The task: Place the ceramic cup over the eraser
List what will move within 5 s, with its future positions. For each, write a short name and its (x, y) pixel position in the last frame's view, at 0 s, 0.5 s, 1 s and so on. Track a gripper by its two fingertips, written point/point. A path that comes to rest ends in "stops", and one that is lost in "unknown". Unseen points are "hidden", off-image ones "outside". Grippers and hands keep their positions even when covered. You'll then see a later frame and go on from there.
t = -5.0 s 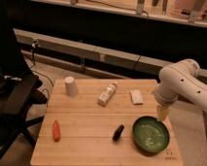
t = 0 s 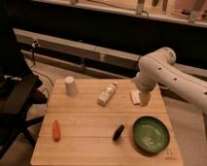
robot's right gripper: (139, 105)/(129, 84) (134, 103)/(122, 82) (126, 101)/(113, 81) (119, 99)/(105, 81) (110, 96)/(95, 79) (104, 95)/(89, 79) (97, 93)/(81, 78) (95, 93)/(79, 78) (93, 92)/(77, 78) (91, 92)/(75, 77) (89, 91)/(73, 77)

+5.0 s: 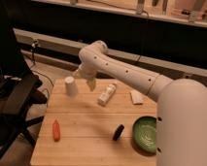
robot's right gripper: (89, 91)/(73, 77) (87, 91)/(72, 78) (85, 91)/(69, 78) (83, 91)/(67, 79) (80, 91)/(64, 79) (79, 90)/(62, 79) (78, 89)/(60, 78) (76, 88)/(59, 78) (76, 88)/(58, 79) (75, 89)/(57, 80) (73, 89)/(56, 81)

